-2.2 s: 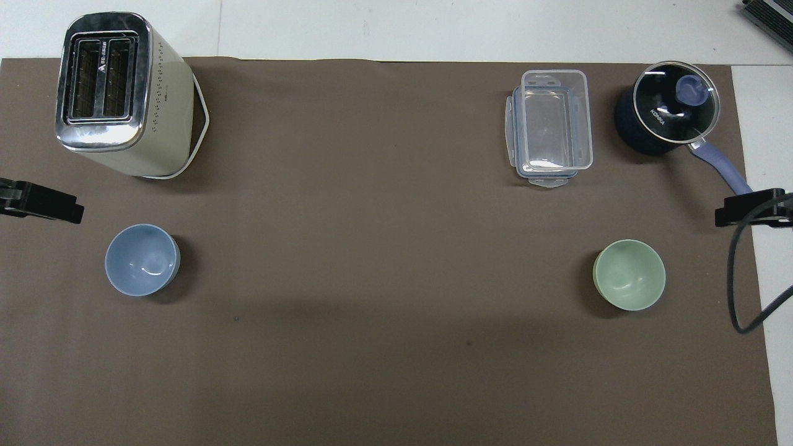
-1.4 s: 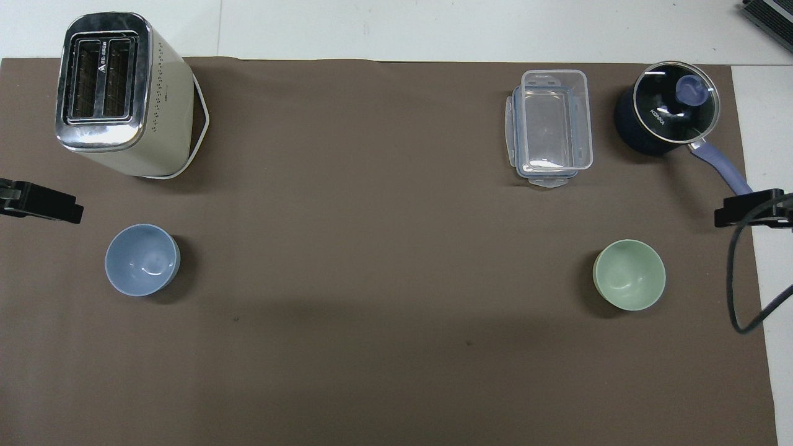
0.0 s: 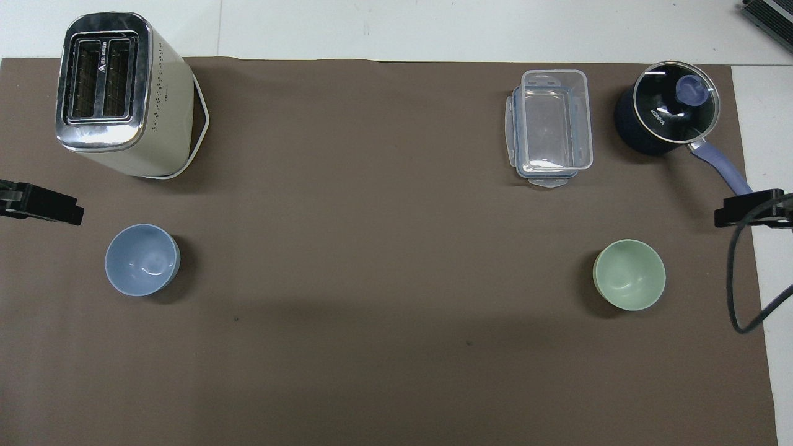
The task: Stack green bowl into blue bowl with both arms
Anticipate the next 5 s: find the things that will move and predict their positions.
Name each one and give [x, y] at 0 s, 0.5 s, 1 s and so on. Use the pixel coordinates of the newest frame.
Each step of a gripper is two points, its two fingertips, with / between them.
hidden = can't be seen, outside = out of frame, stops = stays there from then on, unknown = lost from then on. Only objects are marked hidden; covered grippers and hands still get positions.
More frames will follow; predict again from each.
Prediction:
blue bowl: [143, 260] [143, 260] [143, 260] [143, 260] [143, 260] [144, 261] [188, 261] [275, 260] [364, 275] [393, 286] [394, 289]
robot's left gripper: [73, 214]/outside [72, 229]/[3, 222] [73, 239]/[17, 235] [110, 254]/[63, 251] [130, 257]/[98, 257] [114, 260]/[112, 260] [133, 254]/[131, 254] [244, 256]/[242, 256] [337, 273]/[335, 273] [366, 286]/[364, 286] [369, 279]/[343, 281]
robot's right gripper: outside/[722, 218] outside/[721, 218] outside/[721, 219] outside/[721, 219] outside/[721, 220] outside/[723, 220] outside/[732, 219] [760, 215]/[699, 215] [704, 221]/[654, 226] [683, 248]/[639, 253] [667, 258]/[636, 262]

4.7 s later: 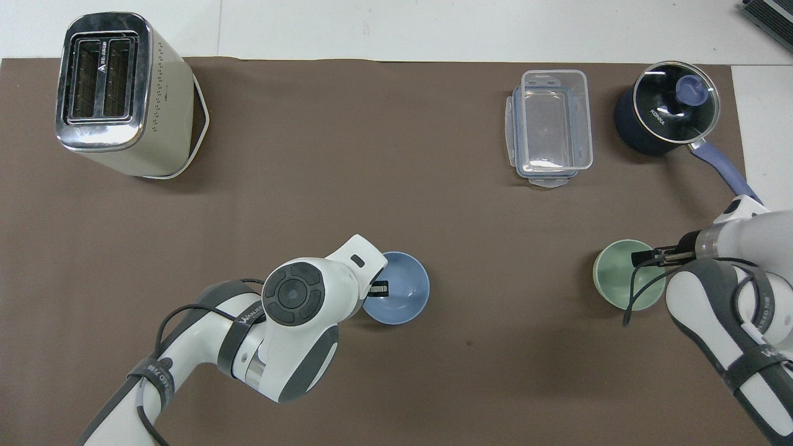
green bowl: [629, 275] [629, 275] [621, 244] [577, 223] [475, 229] [408, 251] [395, 266] [393, 278] [393, 284] stops
robot's left gripper: [365, 287]/[359, 287] [360, 260]/[317, 265] [230, 224]/[173, 222] [95, 203]/[24, 198] [80, 202]/[6, 197] [80, 207]/[6, 201] [78, 214]/[4, 208] stops
robot's right gripper: [678, 254]/[635, 259] [660, 259]/[646, 261] [663, 242]/[661, 242] [626, 213]/[624, 213] [508, 230]/[505, 230] [444, 254]/[441, 254] [431, 269]/[428, 269] [429, 280]/[426, 280] [428, 285]/[426, 285] [424, 291]/[421, 291] [425, 291]/[422, 291]

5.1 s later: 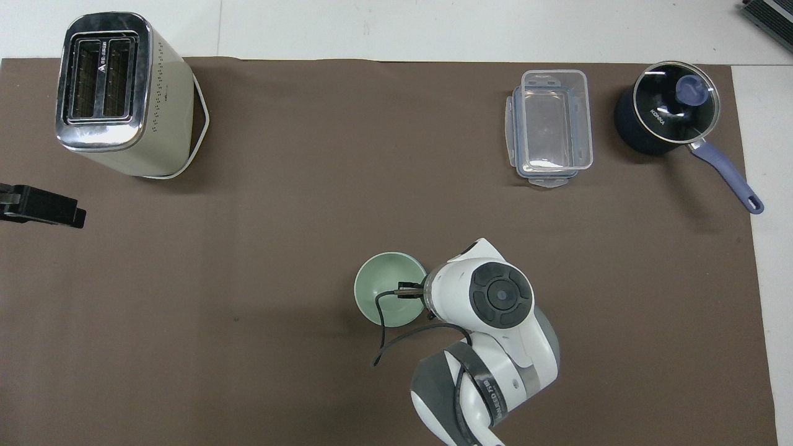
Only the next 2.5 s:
robot's right gripper: [426, 291]/[421, 291] [440, 275]/[405, 272] [525, 213]/[471, 205] [636, 196]/[573, 184] [744, 206]/[671, 188] outside/[721, 206]

